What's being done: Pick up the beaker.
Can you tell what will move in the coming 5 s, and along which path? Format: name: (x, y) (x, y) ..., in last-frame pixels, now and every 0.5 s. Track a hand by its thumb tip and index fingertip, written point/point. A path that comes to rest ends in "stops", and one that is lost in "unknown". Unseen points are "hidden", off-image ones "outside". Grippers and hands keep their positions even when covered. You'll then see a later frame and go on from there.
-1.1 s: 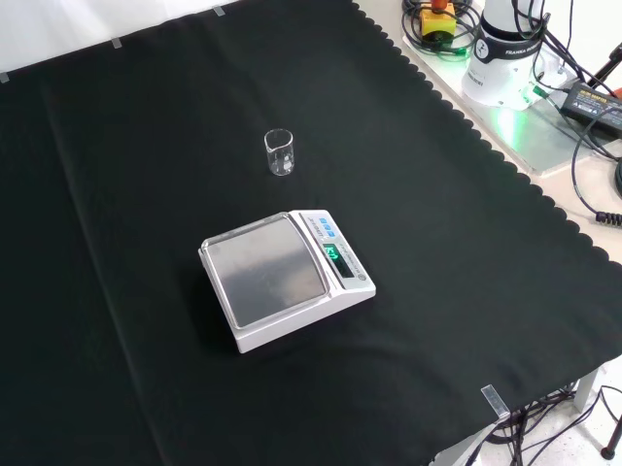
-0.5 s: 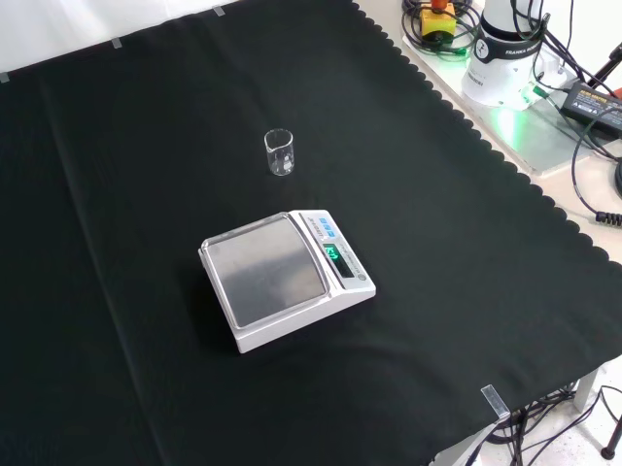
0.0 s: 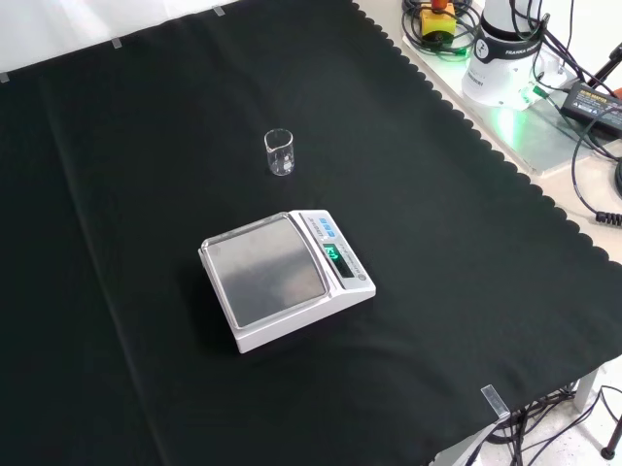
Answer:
five-fingered robot hand: outside outside (305, 18)/(238, 0) (301, 71)/(236, 40) (300, 99)/(237, 72) (301, 116)/(239, 91) (301, 132)/(241, 109) (302, 149)/(244, 127) (302, 159)/(247, 139) (302, 160)/(252, 141) (303, 161)/(259, 142)

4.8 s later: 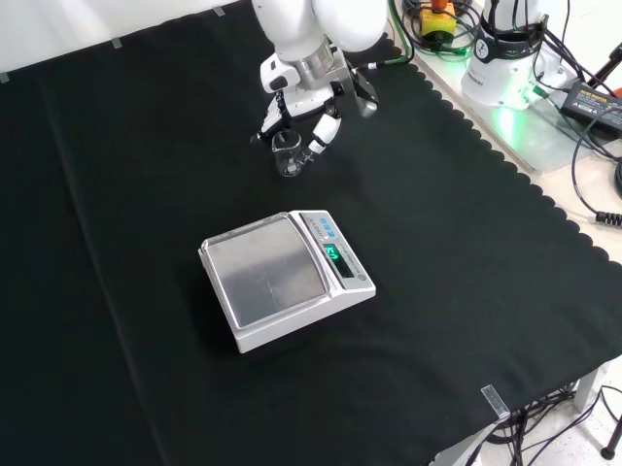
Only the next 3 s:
clear glass beaker: (288, 153) (293, 152) (297, 151) (292, 128) (288, 104) (293, 84) (297, 65)
five-fingered robot hand: (301, 161)/(256, 142) (306, 161)/(265, 142) (311, 161)/(275, 142) (308, 138)/(271, 117) (306, 112)/(268, 90) (312, 89)/(271, 70) (318, 66)/(274, 51)

